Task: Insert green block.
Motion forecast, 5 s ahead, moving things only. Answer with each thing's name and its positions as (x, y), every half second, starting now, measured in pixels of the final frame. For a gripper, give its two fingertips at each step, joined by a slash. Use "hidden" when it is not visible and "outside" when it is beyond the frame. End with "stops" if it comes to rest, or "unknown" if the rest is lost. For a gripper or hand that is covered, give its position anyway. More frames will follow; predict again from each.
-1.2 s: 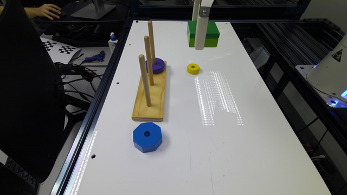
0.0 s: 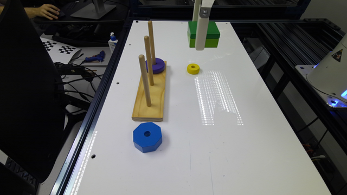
green square block: (204, 34) (189, 37) (174, 40) (163, 41) (154, 43) (149, 47) (148, 52) (148, 51) (148, 51) (147, 48) (147, 48)
white robot gripper: (200, 49)/(195, 35) (184, 52)/(181, 37) (169, 55)/(168, 39) (157, 56)/(158, 40) (148, 58)/(150, 43) (143, 62)/(145, 46) (143, 69)/(145, 51) (143, 69)/(145, 51) (143, 68)/(145, 51) (142, 65)/(144, 48) (142, 65)/(144, 48)

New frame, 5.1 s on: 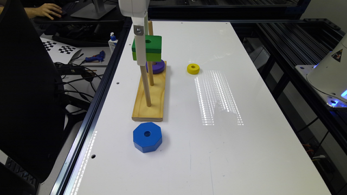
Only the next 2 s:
green square block: (147, 48) (142, 51) (140, 56) (141, 61) (141, 66)
white robot gripper: (142, 65)/(144, 48) (136, 68)/(140, 51) (134, 72)/(139, 55) (135, 78)/(139, 60) (136, 83)/(140, 65)

